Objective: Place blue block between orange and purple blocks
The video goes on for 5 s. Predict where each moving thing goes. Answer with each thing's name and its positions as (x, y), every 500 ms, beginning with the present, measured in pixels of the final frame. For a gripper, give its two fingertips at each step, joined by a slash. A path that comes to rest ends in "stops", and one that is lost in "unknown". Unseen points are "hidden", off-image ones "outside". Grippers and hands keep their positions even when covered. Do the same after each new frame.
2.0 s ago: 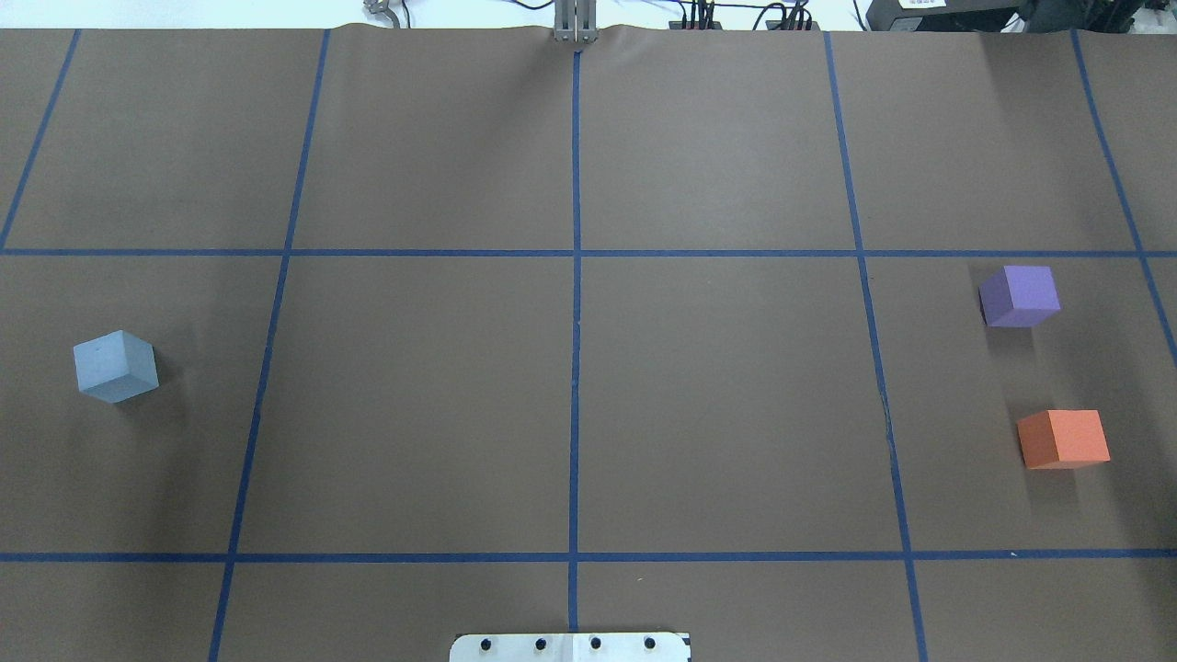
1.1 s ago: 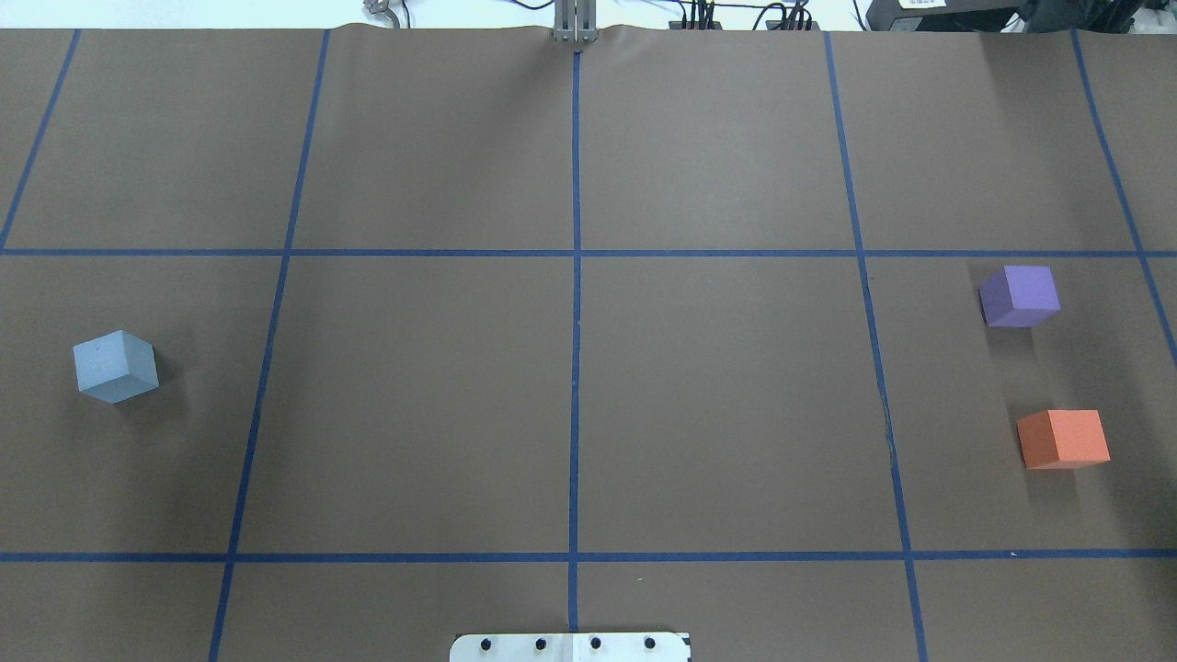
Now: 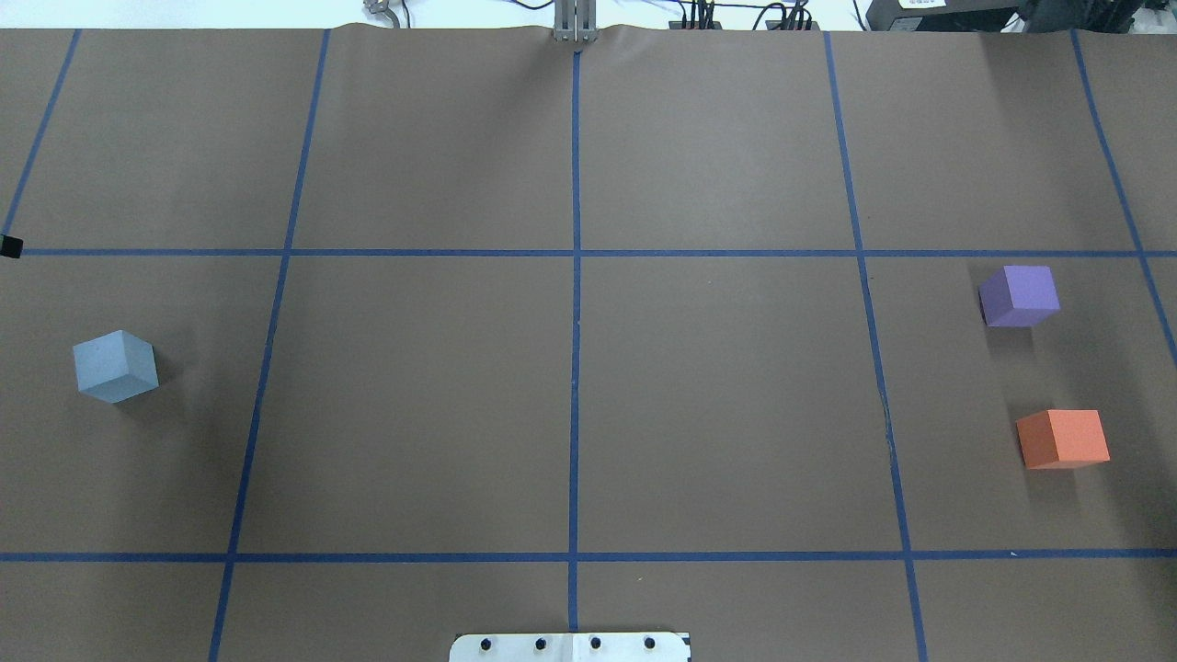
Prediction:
light blue block: (116, 366) (116, 366) (116, 366) (116, 366) (116, 366) (116, 366) (119, 362) (148, 344) (277, 290) (459, 302) (557, 333)
robot's left gripper: outside/(15, 245) (39, 311)/(99, 296) (65, 375)/(128, 359) (56, 397)/(123, 381) (72, 384)/(142, 369) (74, 377)/(145, 368) (77, 373)/(141, 368) (117, 347)/(159, 346) (255, 281)/(301, 281) (447, 293)/(490, 295) (540, 326)/(578, 330)

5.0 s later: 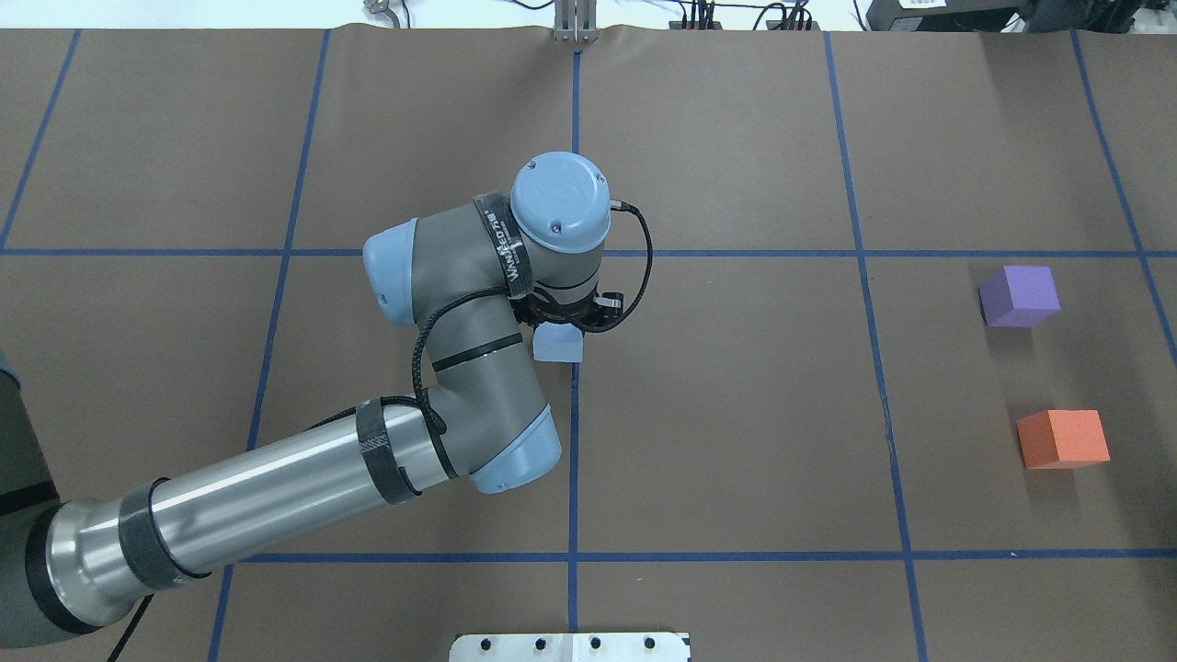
light blue block: (557, 333) (566, 336) (566, 336) (566, 336) (566, 336) (566, 336) (566, 336) (566, 336) (589, 331) (734, 297) (880, 263)
robot's left gripper: (539, 326)/(578, 329) (545, 326)/(596, 331) (466, 238)/(539, 254) (218, 110)/(292, 140) outside outside outside outside outside outside outside
robot's right gripper: outside outside outside (952, 205)/(1024, 214) (669, 259)/(746, 273) (551, 303)/(627, 314) (529, 324)/(599, 330) (533, 335)/(599, 339) (540, 335)/(588, 338) (614, 272)/(656, 274) (828, 206)/(874, 204)

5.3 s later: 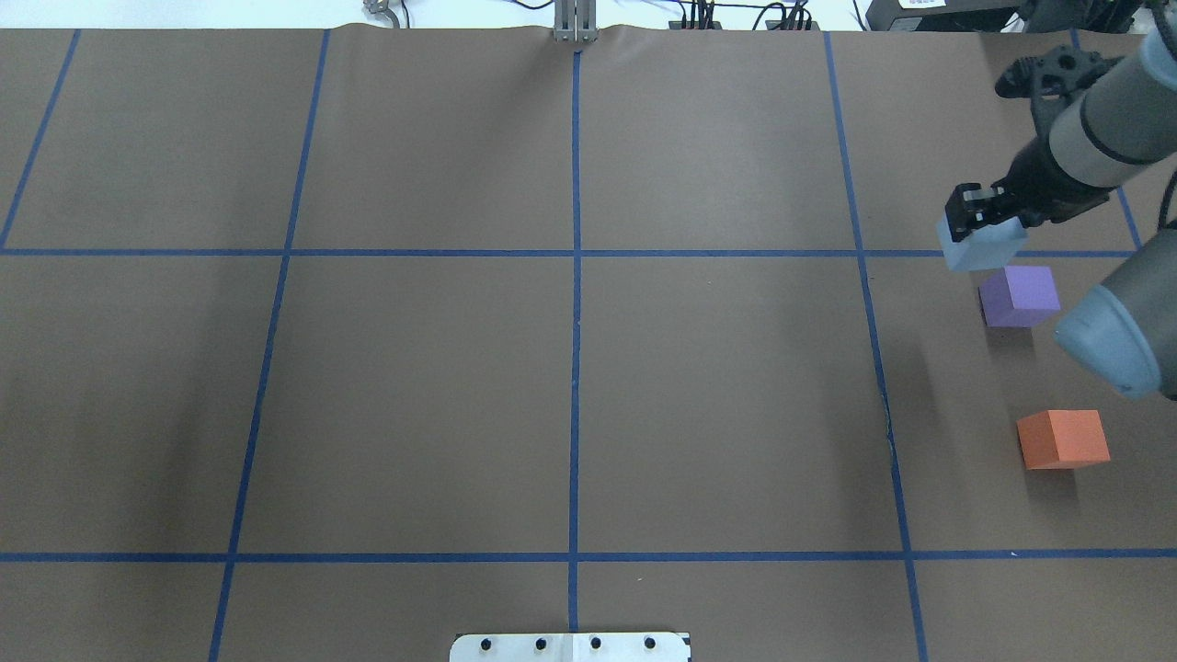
light blue block: (980, 239) (1059, 311) (1073, 329) (1057, 345) (1043, 359) (1038, 367) stops
robot's right gripper: (959, 238)/(1005, 235) (1039, 309)/(1082, 311) (1056, 327)/(1095, 333) (1038, 339)/(1077, 346) (1022, 358)/(1062, 361) (1014, 361)/(1080, 360) (1100, 321)/(1168, 318) outside outside stops

